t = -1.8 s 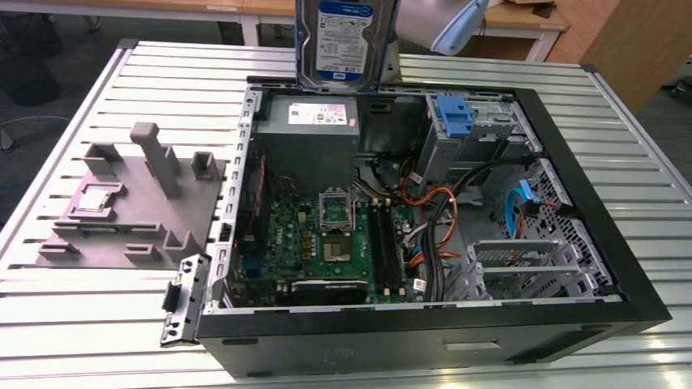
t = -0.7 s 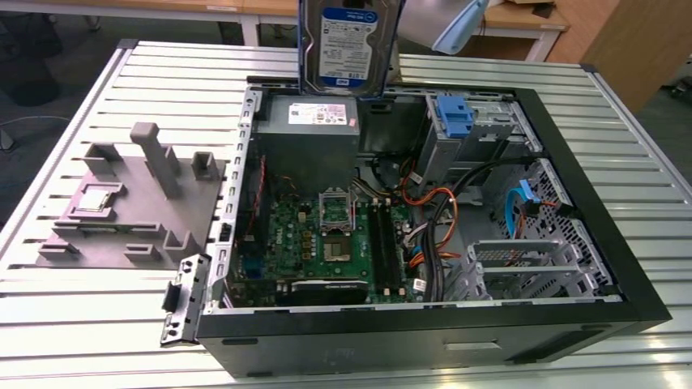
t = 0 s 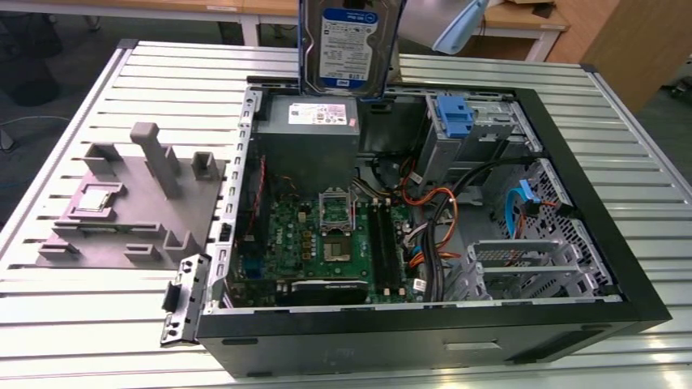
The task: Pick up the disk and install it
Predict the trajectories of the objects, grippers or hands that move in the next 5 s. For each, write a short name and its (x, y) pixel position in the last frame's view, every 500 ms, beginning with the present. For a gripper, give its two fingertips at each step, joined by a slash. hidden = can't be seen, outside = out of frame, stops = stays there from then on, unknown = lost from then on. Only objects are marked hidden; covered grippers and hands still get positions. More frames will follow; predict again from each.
hard disk in blue caddy: (348, 42) (349, 44) (350, 48) (351, 53) (352, 58) (353, 64) (353, 70) (354, 77) (355, 83) (356, 89) (357, 96)
gripper: outside/(351, 6) outside/(352, 7) outside/(352, 12) (353, 4)/(353, 18) (354, 10)/(354, 24) (355, 16)/(355, 30) (356, 22)/(356, 37) (357, 28)/(357, 44) (358, 35)/(358, 51) (359, 41)/(360, 58) (360, 48)/(361, 65)

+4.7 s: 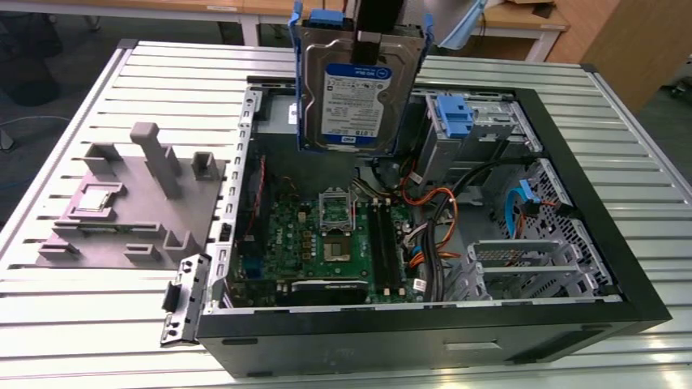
hard disk in blue caddy: (357, 92) (358, 99) (359, 106) (360, 112) (361, 119) (362, 127) (363, 130) (364, 132) (370, 132) (384, 133) (399, 133)
gripper: (360, 44)/(360, 61) (361, 51)/(361, 69) (362, 58)/(362, 77) (363, 65)/(363, 85) (364, 72)/(365, 93) (365, 80)/(366, 101) (366, 84)/(366, 106) (366, 85)/(367, 106) (372, 85)/(373, 107) (388, 85)/(390, 107) (403, 86)/(406, 108)

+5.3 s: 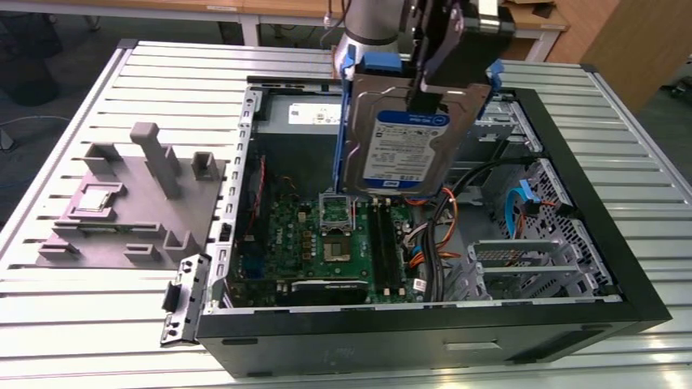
hard disk in blue caddy: (409, 134) (423, 135) (431, 137) (436, 139) (441, 145) (446, 152) (450, 161) (455, 170) (460, 176) (467, 181) (480, 184)
gripper: (412, 86)/(416, 108) (428, 87)/(432, 108) (437, 88)/(442, 109) (441, 92)/(446, 114) (445, 98)/(451, 121) (450, 106)/(456, 129) (455, 114)/(461, 138) (460, 122)/(466, 147) (465, 130)/(472, 156) (473, 134)/(480, 161) (487, 138)/(495, 164)

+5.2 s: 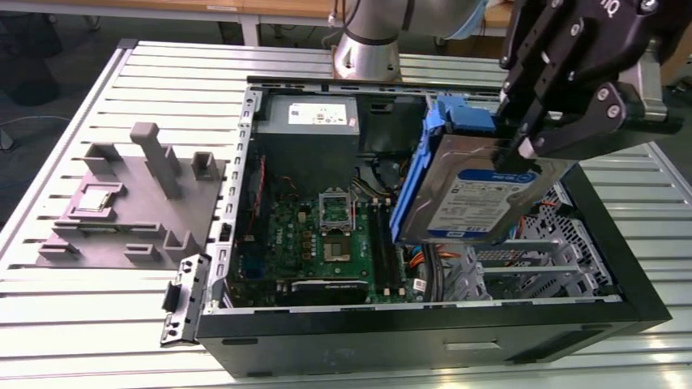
hard disk in blue caddy: (484, 185) (503, 186) (523, 187) (535, 187) (543, 187) (546, 188) (555, 189) (566, 189) (577, 190) (583, 192) (587, 194)
gripper: (494, 139)/(502, 165) (514, 141)/(523, 167) (535, 142)/(546, 169) (555, 143)/(566, 169) (557, 143)/(569, 169) (559, 144)/(571, 170) (571, 144)/(583, 170) (584, 145)/(597, 170) (597, 146)/(611, 171) (601, 150)/(615, 175) (606, 152)/(621, 178)

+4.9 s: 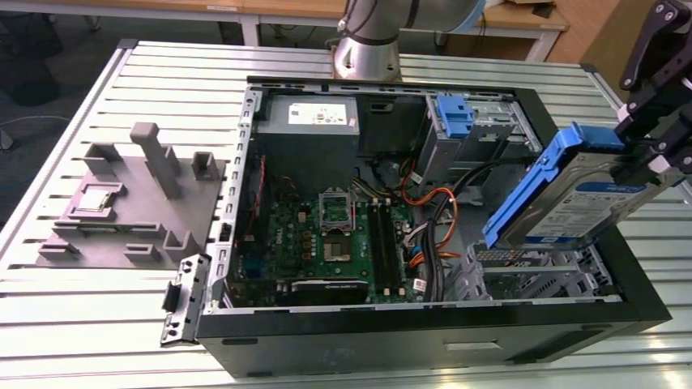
hard disk in blue caddy: (587, 193) (586, 196) (583, 200) (581, 204) (580, 206) (579, 207) (578, 208) stops
gripper: (607, 152)/(621, 177) (604, 155)/(619, 180) (602, 158)/(616, 184) (602, 163)/(616, 189) (600, 166)/(614, 192) (598, 168)/(612, 193) (598, 169)/(611, 194) (597, 169)/(611, 195) stops

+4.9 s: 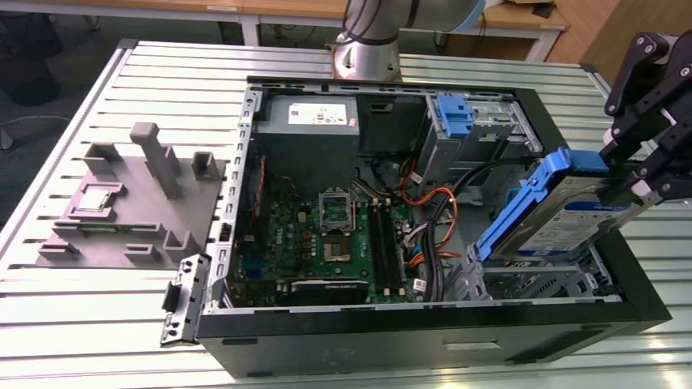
hard disk in blue caddy: (574, 211) (573, 211) (572, 212) (571, 213) (565, 218) (559, 223) (555, 227) (554, 228) (550, 232) (545, 236) (541, 239)
gripper: (594, 172)/(607, 198) (593, 173)/(607, 198) (591, 175)/(604, 200) (590, 176)/(604, 201) (584, 182)/(597, 207) (578, 189)/(590, 213) (573, 195)/(584, 219) (572, 195)/(584, 219) (568, 200)/(579, 224) (563, 205)/(573, 229) (557, 211)/(567, 234)

